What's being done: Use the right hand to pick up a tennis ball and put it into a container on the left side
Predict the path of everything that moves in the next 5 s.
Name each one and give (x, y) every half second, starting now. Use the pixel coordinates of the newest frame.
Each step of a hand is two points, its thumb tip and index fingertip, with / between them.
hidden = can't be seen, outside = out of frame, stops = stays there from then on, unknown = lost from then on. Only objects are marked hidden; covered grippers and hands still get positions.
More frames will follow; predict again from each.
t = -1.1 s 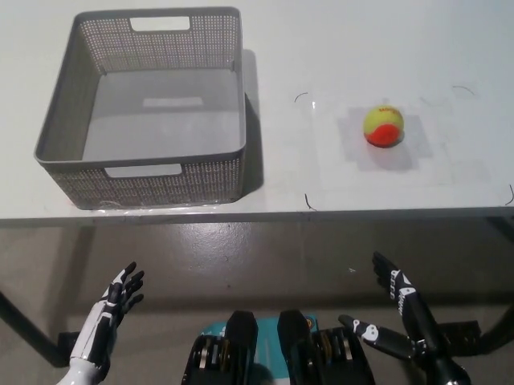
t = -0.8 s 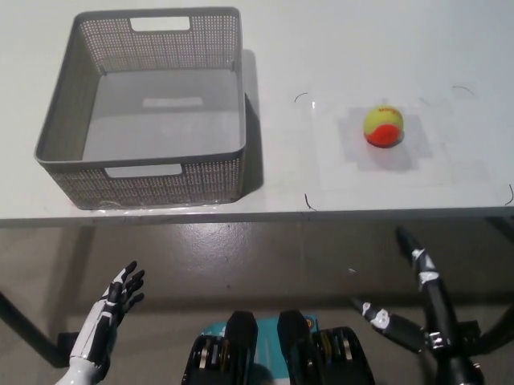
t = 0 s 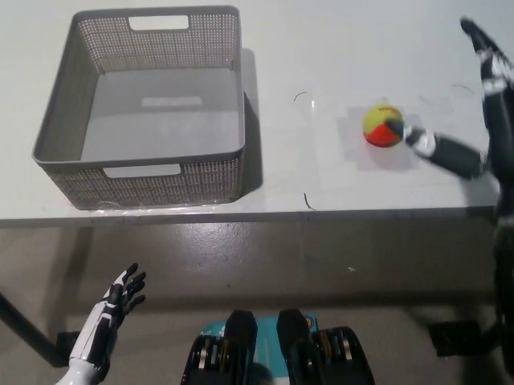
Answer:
yellow and orange tennis ball: (385, 125) (385, 125) (385, 125) (385, 125) (385, 125) (385, 125) (385, 125) (385, 125) (386, 107) (384, 74) (363, 16)
left robot hand: (117, 286)/(136, 265) (116, 291)/(134, 269) (112, 293)/(132, 272) (111, 296)/(130, 274) (110, 298)/(129, 276) (110, 298)/(129, 276) (110, 298)/(129, 276) (109, 297)/(129, 274) (109, 296)/(129, 274) (110, 294)/(130, 271) (111, 292)/(131, 270)
right robot hand: (386, 123)/(463, 21) (349, 49)/(406, 0) (342, 77)/(379, 18) (351, 114)/(386, 64) (355, 125)/(389, 78) (357, 130)/(390, 83) (359, 141)/(392, 95) (361, 148)/(393, 103) (368, 122)/(398, 89) (364, 90)/(397, 58) (327, 26)/(366, 2)

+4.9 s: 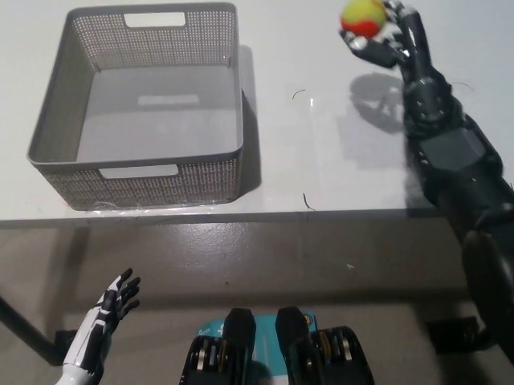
yellow and orange tennis ball: (363, 16) hidden (153, 5) (125, 30) (132, 53) (156, 71) (182, 82) (189, 65) stops
left robot hand: (111, 292)/(131, 269) (112, 292)/(132, 270) (113, 291)/(134, 269) (115, 290)/(136, 268) (121, 286)/(141, 262) (124, 282)/(144, 260) stops
right robot hand: (341, 32)/(381, 2) (271, 0)/(309, 0) (144, 12)/(170, 0) (116, 55)/(131, 5) (126, 79)/(119, 24) (139, 97)/(141, 33) (145, 118)/(158, 47) outside (284, 29)/(347, 0) (353, 194)/(406, 107) (355, 271)/(396, 202)

